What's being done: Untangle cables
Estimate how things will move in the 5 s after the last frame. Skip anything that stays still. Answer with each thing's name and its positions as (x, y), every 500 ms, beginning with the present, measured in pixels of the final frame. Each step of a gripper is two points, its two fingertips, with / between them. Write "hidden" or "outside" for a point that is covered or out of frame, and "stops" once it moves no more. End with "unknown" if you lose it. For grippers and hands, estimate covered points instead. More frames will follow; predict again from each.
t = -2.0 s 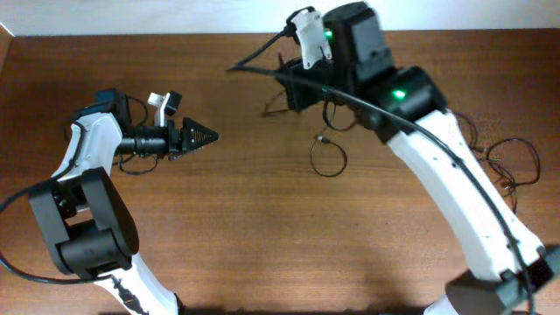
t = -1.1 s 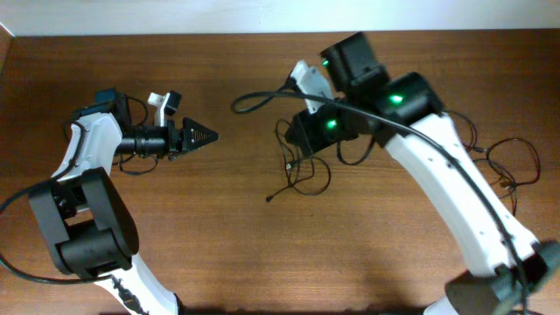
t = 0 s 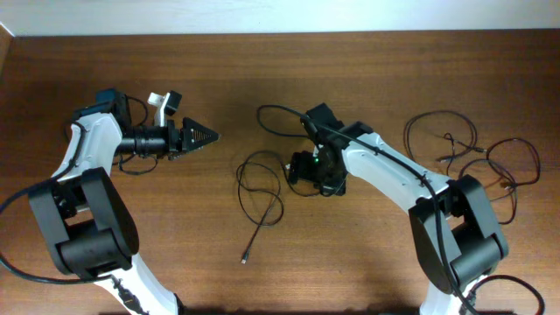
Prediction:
black cable with silver plugs: (263, 191) (262, 192) (256, 193) (272, 167) (334, 140) (379, 157) stops
robot's left gripper: (202, 144)/(218, 136) (202, 144)/(218, 136) (202, 144)/(218, 136) (202, 144)/(218, 136) (202, 144)/(218, 136) (202, 144)/(218, 136) (202, 141)/(218, 135) (212, 143)/(239, 150) (217, 144)/(243, 152) stops
robot's right gripper: (290, 181)/(321, 189) (263, 189)/(300, 180) (280, 192)/(285, 190) (258, 161)/(258, 161) (379, 115)/(379, 115) (396, 132)/(420, 142) (391, 130)/(427, 145) stops

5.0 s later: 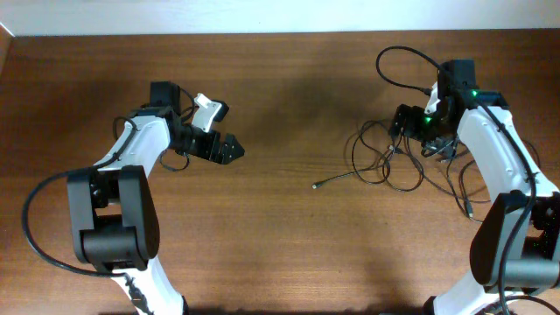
robot's right gripper: (391, 131)/(427, 145) (391, 131)/(427, 145) (375, 134)/(412, 145) (353, 122)/(394, 126) (397, 123)/(447, 122) (414, 138)/(466, 133) (392, 167)/(439, 165) (393, 227)/(435, 221) (385, 225)/(424, 218) (394, 194)/(434, 186) (401, 188)/(440, 186)

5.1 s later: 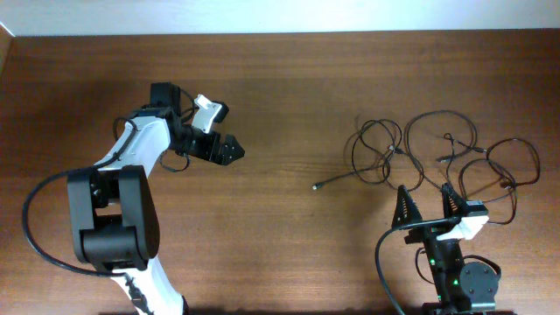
robot's left gripper: (216, 146)/(243, 154) (216, 146)/(243, 154) (216, 146)/(243, 154) (216, 146)/(243, 154) (216, 146)/(243, 154) (216, 146)/(243, 154) (209, 123)/(239, 136) (173, 117)/(211, 132) (201, 168)/(233, 184) (201, 206)/(235, 225) (180, 185)/(224, 204)
robot's right gripper: (404, 187)/(444, 185) (403, 190)/(442, 190) (399, 196)/(446, 185) (397, 196)/(444, 184) (410, 189)/(457, 189) stops

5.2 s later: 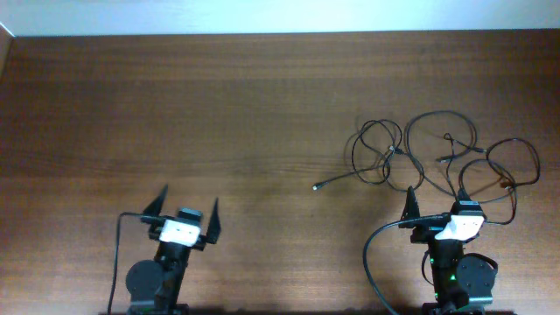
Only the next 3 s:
robot's left gripper: (169, 186)/(215, 199) (147, 193)/(195, 191) stops

